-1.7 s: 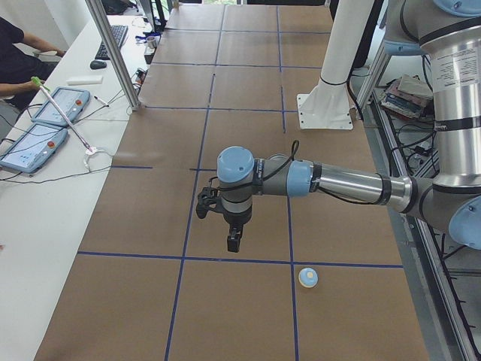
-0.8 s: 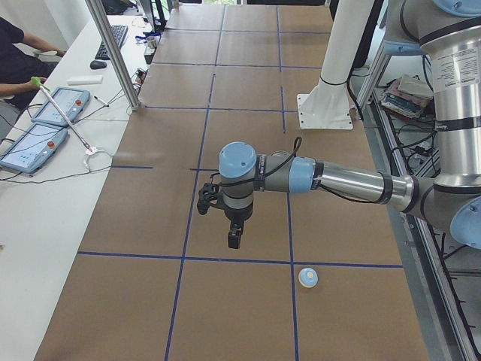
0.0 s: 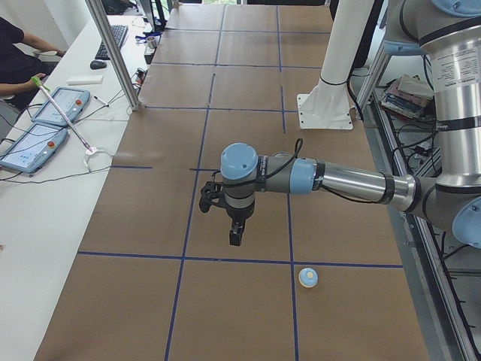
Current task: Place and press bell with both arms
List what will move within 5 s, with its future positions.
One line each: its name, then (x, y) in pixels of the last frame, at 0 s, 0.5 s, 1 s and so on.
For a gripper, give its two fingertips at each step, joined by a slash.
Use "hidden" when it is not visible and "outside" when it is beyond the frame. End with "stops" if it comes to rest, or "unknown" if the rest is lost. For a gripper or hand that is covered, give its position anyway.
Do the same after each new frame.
robot's left gripper: (238, 242)/(244, 217) (251, 239)/(259, 215) (267, 249)/(273, 225) (280, 271)/(282, 247) (294, 286)/(297, 261) (301, 290)/(304, 266) (305, 291)/(308, 266) (307, 291)/(310, 267) (306, 286)/(309, 268) (297, 258)/(302, 242) (272, 207)/(277, 192)

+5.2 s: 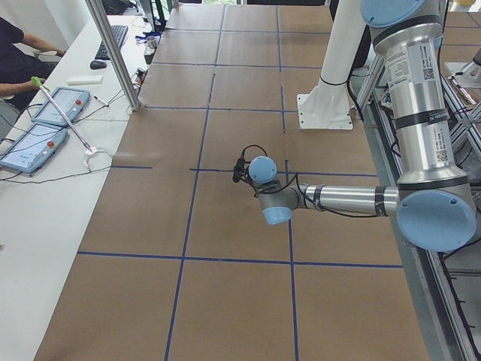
small blue bell: hidden hidden hidden (236, 113) (232, 110) (228, 106) stops
robot's left gripper: (261, 191)/(265, 176) (241, 160)/(244, 146) (236, 135)/(238, 123) (237, 113)/(236, 103) (231, 108)/(230, 100) (229, 109)/(227, 101) (229, 110)/(227, 102) (230, 111)/(227, 102) (229, 107)/(226, 96) (235, 106)/(231, 92) (241, 110)/(237, 96)
robot's right gripper: (266, 4)/outside (266, 4)/outside (266, 4)/outside (266, 4)/(263, 0) (265, 4)/(261, 0) (265, 5)/(262, 0) (265, 5)/(262, 1) (265, 5)/(261, 0) (264, 6)/(260, 2) (259, 13)/(254, 8) (249, 33)/(246, 27)

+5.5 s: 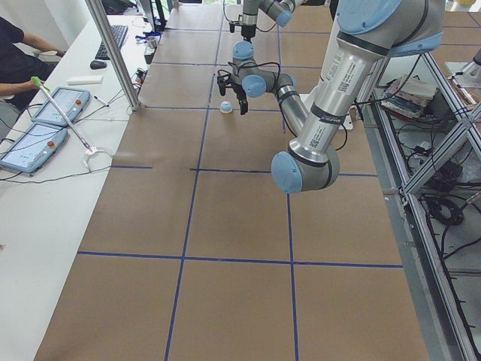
robot's left gripper: (243, 114)/(239, 100) (250, 117)/(246, 102) (256, 120)/(252, 103) (257, 120)/(254, 104) (258, 122)/(254, 106) (258, 122)/(254, 106) (258, 122)/(254, 106) (258, 122)/(254, 106) (258, 122)/(254, 106) (259, 131)/(256, 115) (258, 150)/(259, 133)
robot's right gripper: (246, 62)/(245, 56) (234, 88)/(235, 79) (227, 95)/(228, 93) (228, 99)/(228, 99) (227, 101)/(227, 101) (226, 103)/(226, 103) (225, 104)/(225, 104) (224, 103)/(224, 103) (228, 86)/(228, 86) (239, 60)/(239, 59) (243, 36)/(243, 31)

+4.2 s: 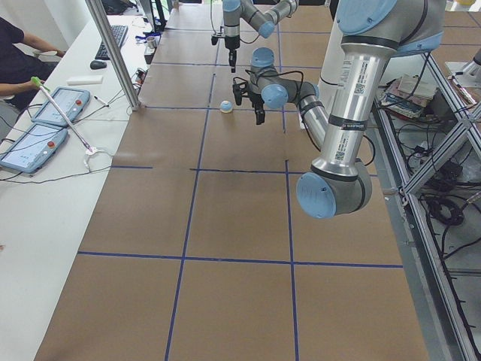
robot's left gripper: (258, 124)/(255, 108) (259, 138)/(257, 122) (256, 161)/(260, 144) (249, 204)/(258, 184) (250, 261)/(259, 235) (246, 256)/(250, 228) (238, 240)/(242, 213) (239, 243)/(243, 217) (248, 246)/(252, 220) (251, 246)/(254, 219) (254, 249)/(257, 223)
robot's right gripper: (233, 74)/(233, 74) (241, 50)/(241, 47) (246, 24)/(244, 18) (255, 7)/(252, 1) (261, 3)/outside stops

